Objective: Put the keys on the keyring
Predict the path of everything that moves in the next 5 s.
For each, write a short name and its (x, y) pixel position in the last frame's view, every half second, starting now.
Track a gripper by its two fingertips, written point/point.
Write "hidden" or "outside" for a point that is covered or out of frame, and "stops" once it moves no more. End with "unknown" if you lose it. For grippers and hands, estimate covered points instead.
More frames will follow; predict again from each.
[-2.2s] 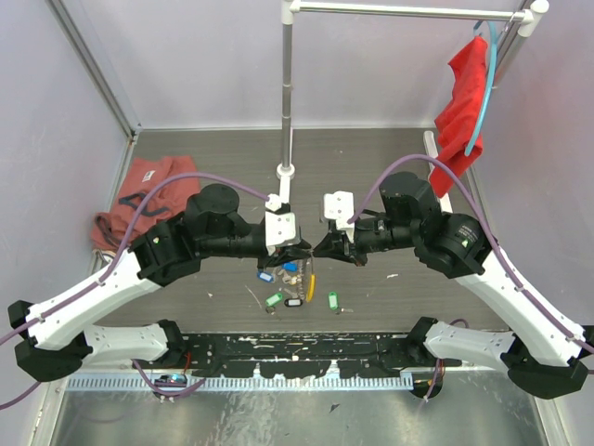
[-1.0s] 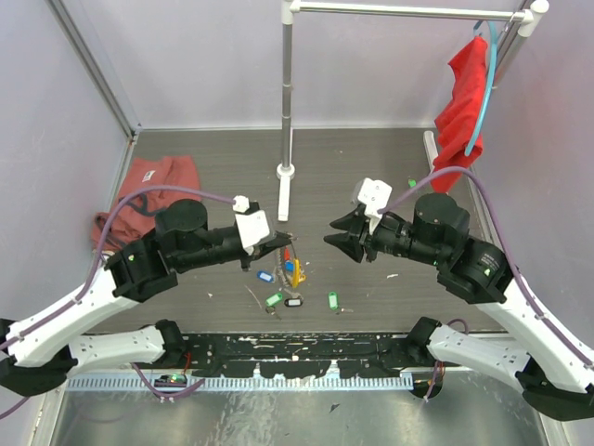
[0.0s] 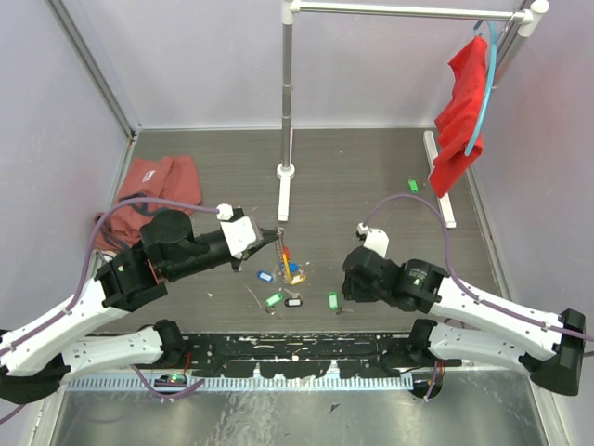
key with green tag: (336, 303) (336, 303) hidden hidden hidden hidden hidden (328, 297) (325, 305) stops
robot's right gripper: (345, 290)/(356, 290) (337, 299)/(347, 304) (335, 300)/(343, 304) (335, 300)/(343, 304) (335, 302)/(341, 305) (342, 304)/(342, 305) (333, 266)/(334, 266) (339, 283)/(339, 283) (332, 300)/(332, 300) stops

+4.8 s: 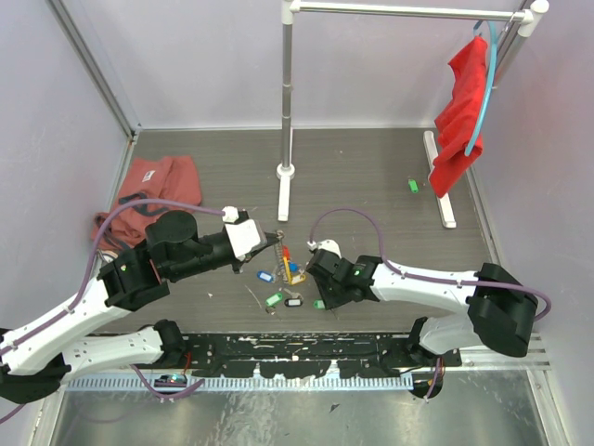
key with green tag: (323, 306) (324, 306) (324, 306) (324, 281) (319, 271) (312, 267) (311, 263) (308, 252) (321, 224) (295, 251) (293, 240)
robot's left gripper: (279, 238)/(279, 238) (279, 238)/(279, 238) (279, 238)/(279, 238) (279, 238)/(279, 238) (277, 238)/(277, 238) (288, 236)/(288, 236) (294, 232)/(294, 232) (284, 229)/(284, 229) (280, 224)/(280, 224) stops
robot's right gripper: (327, 303)/(336, 299) (332, 302)/(337, 301) (332, 300)/(333, 300) (328, 279)/(328, 278) (329, 251)/(330, 251) (315, 256)/(315, 256) (319, 251)/(319, 251) (300, 248)/(300, 248) (323, 220)/(323, 220) (298, 241)/(298, 241) (296, 229)/(296, 229)

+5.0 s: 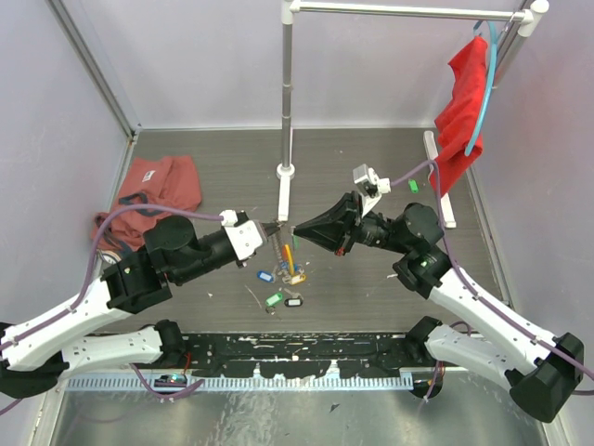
large keyring with yellow grip: (284, 250) (285, 250) (285, 248) (284, 248) (285, 248) (287, 250) (288, 255) (296, 268) (300, 274) (302, 274) (306, 274)
key with green tag: (293, 239) (287, 237) (288, 236) (287, 236) (285, 236) (285, 236) (294, 240) (302, 253) (308, 261) (310, 262) (313, 261)
robot's left gripper: (279, 225)/(279, 225) (279, 225)/(279, 225) (279, 226)/(279, 226) (279, 226)/(279, 226) (279, 226)/(279, 226) (280, 227)/(280, 227) (280, 230)/(280, 230) (291, 241)/(291, 241) (296, 248)/(296, 248) (299, 249)/(299, 249) (303, 247)/(303, 247)
robot's right gripper: (295, 229)/(295, 228) (289, 229)/(289, 229) (289, 226)/(289, 226) (289, 225)/(290, 225) (287, 226)/(287, 226) (288, 229)/(289, 225) (302, 225)/(304, 218) (316, 238)/(315, 226) (306, 246)/(304, 233) (307, 251)/(304, 238) (306, 251)/(304, 241)

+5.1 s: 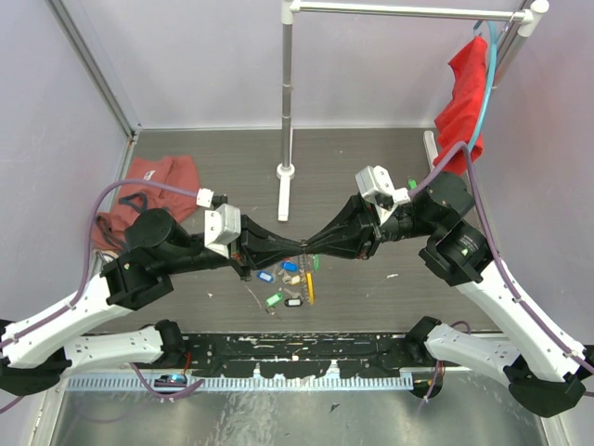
large keyring with yellow grip: (307, 274) (304, 274) (304, 273) (307, 273) (307, 273) (305, 271) (297, 281) (296, 287) stops
key with green tag: (315, 260) (309, 261) (309, 261) (313, 263) (312, 262) (313, 257) (310, 265) (309, 273) stops
robot's left gripper: (304, 247)/(304, 247) (303, 247)/(303, 247) (300, 246)/(300, 246) (302, 246)/(302, 246) (302, 246)/(302, 246) (297, 236)/(300, 260) (283, 235)/(289, 260) (287, 246)/(291, 268) (298, 258)/(299, 275) (301, 265)/(301, 266) (300, 265)/(301, 271)
robot's right gripper: (305, 248)/(304, 245) (306, 251)/(304, 242) (306, 253)/(304, 241) (308, 253)/(306, 243) (307, 249)/(306, 245) (308, 243)/(308, 242) (304, 254)/(304, 253) (302, 265)/(302, 265) stops

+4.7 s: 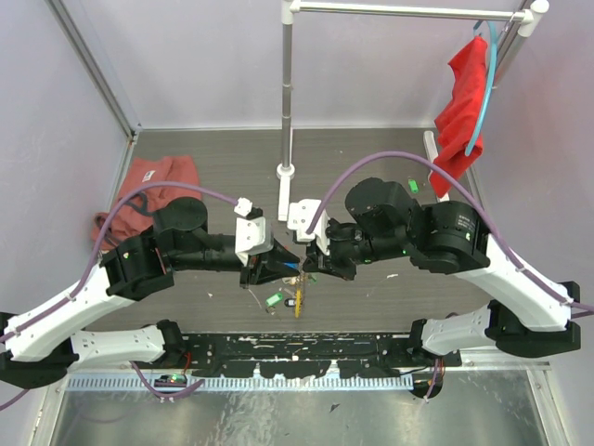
large keyring with yellow grip: (300, 291) (298, 287) (296, 283) (296, 279) (295, 274) (292, 266) (290, 260) stops
key with green tag: (311, 276) (307, 272) (302, 269) (298, 264) (296, 256) (294, 248) stops
robot's left gripper: (300, 262)/(300, 272) (302, 267)/(302, 270) (301, 265)/(301, 265) (291, 255)/(291, 255) (290, 246)/(290, 246) (287, 239)/(287, 239) (284, 234)/(284, 234) stops
robot's right gripper: (305, 267)/(305, 267) (304, 268)/(304, 267) (305, 268)/(305, 261) (320, 248)/(329, 231) (310, 228)/(319, 217) (306, 224)/(310, 219) (294, 235)/(296, 229) (291, 236)/(292, 234) stops

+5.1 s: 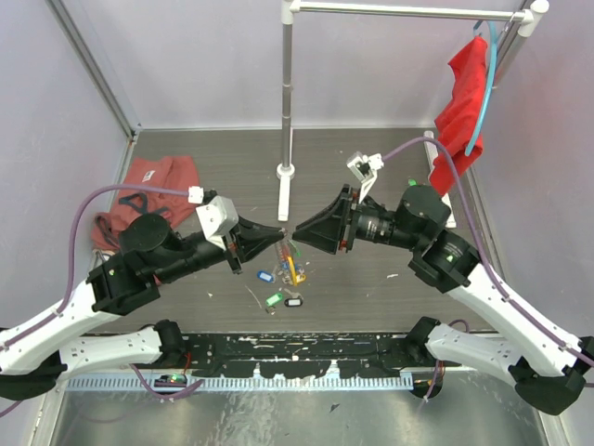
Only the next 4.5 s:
large keyring with yellow grip: (288, 259) (296, 272) (298, 276) (300, 278) (301, 277) (302, 276) (302, 278) (302, 276) (299, 281) (291, 306)
key with green tag: (294, 247) (298, 255) (304, 265) (308, 269) (307, 266) (307, 264) (308, 265) (307, 262) (307, 267) (305, 290)
robot's left gripper: (283, 232)/(283, 232) (291, 242)/(291, 242) (298, 250)/(298, 250) (300, 251)/(300, 251) (301, 251)/(301, 251) (301, 251)/(301, 251) (301, 251)/(301, 251) (300, 251)/(300, 251) (290, 238)/(294, 262) (294, 243)/(299, 267)
robot's right gripper: (293, 235)/(297, 229) (309, 248)/(310, 232) (303, 255)/(302, 242) (302, 255)/(301, 245) (302, 255)/(301, 245) (304, 256)/(303, 244) (303, 254)/(302, 245) (302, 250)/(302, 249) (307, 247)/(307, 247) (300, 274)/(300, 274)

